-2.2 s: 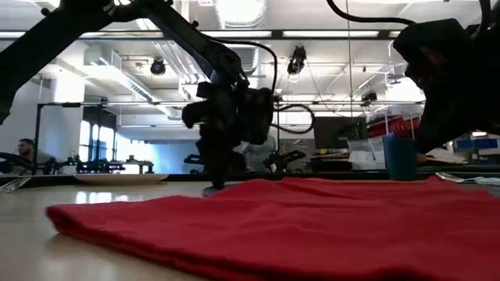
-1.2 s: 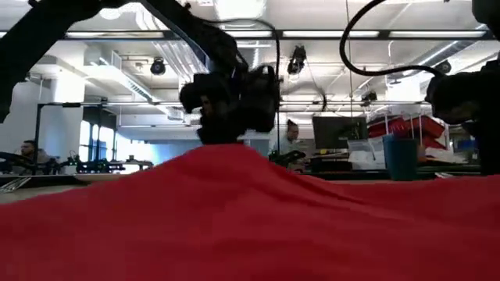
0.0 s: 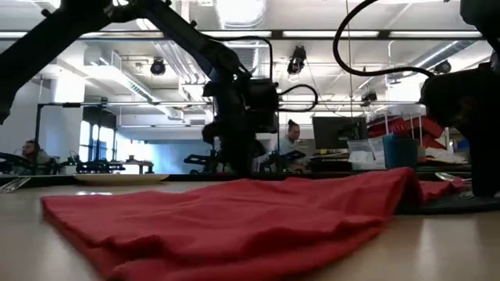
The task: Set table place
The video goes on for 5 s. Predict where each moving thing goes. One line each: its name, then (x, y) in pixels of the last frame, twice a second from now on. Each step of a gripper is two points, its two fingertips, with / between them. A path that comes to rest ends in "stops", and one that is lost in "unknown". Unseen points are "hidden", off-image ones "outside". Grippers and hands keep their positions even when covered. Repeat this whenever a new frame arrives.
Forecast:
red cloth napkin: (242, 219) (253, 226) (274, 225) (284, 226) (289, 225) stops
round dark woven placemat: (375, 197) (334, 197) (315, 195) (309, 195) stops
left gripper: (241, 179)/(246, 178) (214, 179)/(220, 178) (208, 175)/(215, 174) (217, 149)/(221, 148) (221, 118)/(225, 117) (175, 119)/(189, 116) (152, 112)/(164, 109) (147, 119)/(154, 118) (128, 130)/(139, 127) (82, 136)/(105, 129) (71, 173)/(85, 170)
right gripper: (477, 197)/(491, 197) (438, 191)/(449, 191) (414, 187)/(423, 187) (396, 169)/(406, 172) (371, 147)/(380, 150) (394, 155)/(401, 157) (416, 140)/(447, 141) (433, 117)/(480, 121) (453, 103)/(497, 111) (462, 106)/(498, 110) (461, 104)/(498, 109)

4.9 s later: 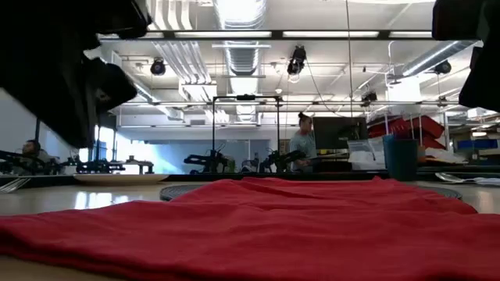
left gripper: (80, 148)/(89, 146) (25, 175)/(32, 171) (18, 168)/(24, 165) (62, 163)/(75, 162) (153, 100)/(165, 96) (195, 102)/(230, 94) (199, 87)/(229, 71) (146, 100)/(165, 91) (141, 107)/(173, 102) (194, 128)/(241, 120) (194, 199)/(202, 197)
right gripper: (462, 105)/(498, 109) (484, 138)/(498, 139) (498, 163)/(498, 163) (478, 150)/(480, 151) (383, 86)/(392, 91) (361, 107)/(369, 115) (362, 101)/(371, 102) (410, 137)/(422, 137) (404, 155)/(418, 154) (344, 150)/(357, 150) (352, 180)/(361, 180)

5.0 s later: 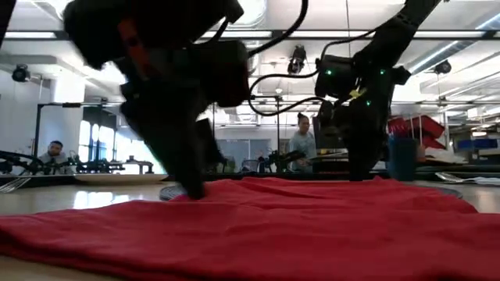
red cloth napkin: (289, 225) (238, 219) (246, 200) (246, 200) (257, 197) (281, 191) (293, 190) (298, 191) (305, 193) (305, 194) (300, 197)
round dark woven placemat: (311, 194) (355, 196) (375, 196) (375, 196) (375, 198) (368, 202) (358, 201) (355, 203) (350, 206) (344, 208) (333, 212)
left gripper: (194, 199)/(202, 197) (143, 202)/(154, 203) (195, 158)/(200, 156) (196, 166)/(203, 165) (176, 195)/(184, 195) (187, 175)/(192, 175) (195, 162)/(198, 161) (169, 180)/(174, 180) (177, 181)/(182, 181) (189, 179)/(194, 178) (186, 182)/(191, 182)
right gripper: (352, 180)/(361, 180) (402, 186)/(412, 186) (416, 168)/(424, 168) (398, 169)/(405, 169) (402, 184)/(412, 184) (424, 171)/(436, 172) (408, 160)/(417, 161) (396, 185)/(406, 185) (411, 187)/(424, 187) (412, 185)/(427, 185) (396, 190)/(412, 190)

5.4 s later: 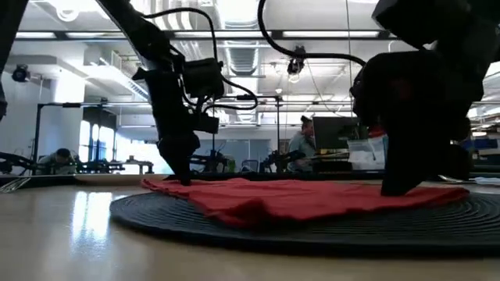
red cloth napkin: (297, 198) (276, 200) (256, 203) (267, 201) (271, 202) stops
round dark woven placemat: (324, 215) (296, 222) (267, 229) (273, 232) stops
left gripper: (184, 185)/(189, 185) (184, 183)/(190, 183) (185, 180)/(191, 180) (220, 177)/(227, 176) (217, 140)/(221, 139) (203, 118)/(207, 116) (188, 90)/(192, 87) (192, 123)/(197, 120) (192, 158)/(199, 156) (197, 161)/(210, 161) (196, 174)/(212, 173)
right gripper: (384, 194)/(400, 194) (376, 188)/(391, 189) (369, 182)/(382, 184) (352, 180)/(364, 184) (335, 113)/(343, 117) (328, 80)/(332, 89) (315, 61)/(319, 69) (305, 104)/(309, 113) (305, 143)/(309, 151) (302, 153)/(309, 162) (302, 156)/(309, 166)

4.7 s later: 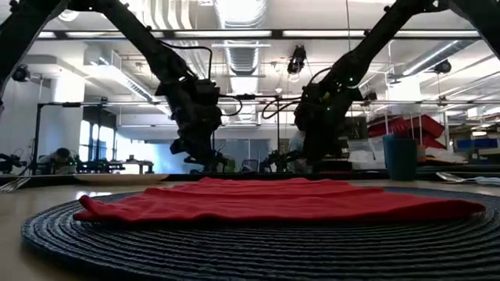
left gripper: (198, 162)/(214, 162) (196, 177)/(211, 177) (198, 179)/(212, 178) (201, 179)/(210, 178) (202, 179)/(209, 178) (204, 176)/(211, 175) (208, 164)/(214, 163) (208, 156)/(212, 154) (209, 151)/(213, 149) (204, 148)/(208, 146) (198, 155)/(205, 153)
right gripper: (302, 156)/(309, 165) (302, 158)/(310, 168) (303, 168)/(311, 177) (303, 173)/(312, 179) (303, 177)/(310, 179) (299, 175)/(305, 177) (297, 165)/(303, 166) (299, 154)/(304, 155) (296, 146)/(302, 147) (292, 139)/(297, 139) (292, 142)/(297, 143)

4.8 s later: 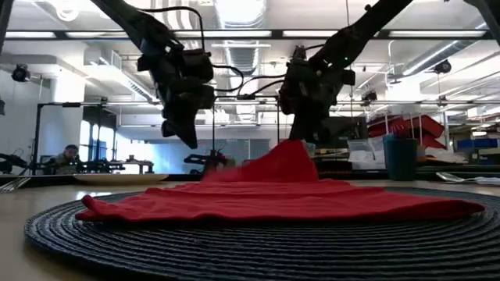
red cloth napkin: (273, 195) (274, 197) (274, 197) (273, 196) (271, 193) (268, 184) (265, 174) (265, 162) (264, 150) (267, 156) (269, 161)
left gripper: (192, 149)/(197, 147) (206, 167)/(216, 165) (207, 178)/(218, 177) (210, 178)/(217, 177) (211, 163)/(217, 162) (210, 140)/(215, 138) (196, 125)/(201, 123) (185, 98)/(192, 96) (175, 70)/(182, 69) (169, 100)/(177, 99) (162, 114)/(172, 113)
right gripper: (290, 140)/(295, 140) (295, 145)/(300, 146) (295, 144)/(300, 145) (295, 143)/(301, 143) (296, 138)/(302, 139) (302, 121)/(308, 122) (313, 107)/(320, 108) (329, 91)/(336, 93) (345, 76)/(353, 77) (361, 84)/(372, 84) (366, 94)/(378, 95)

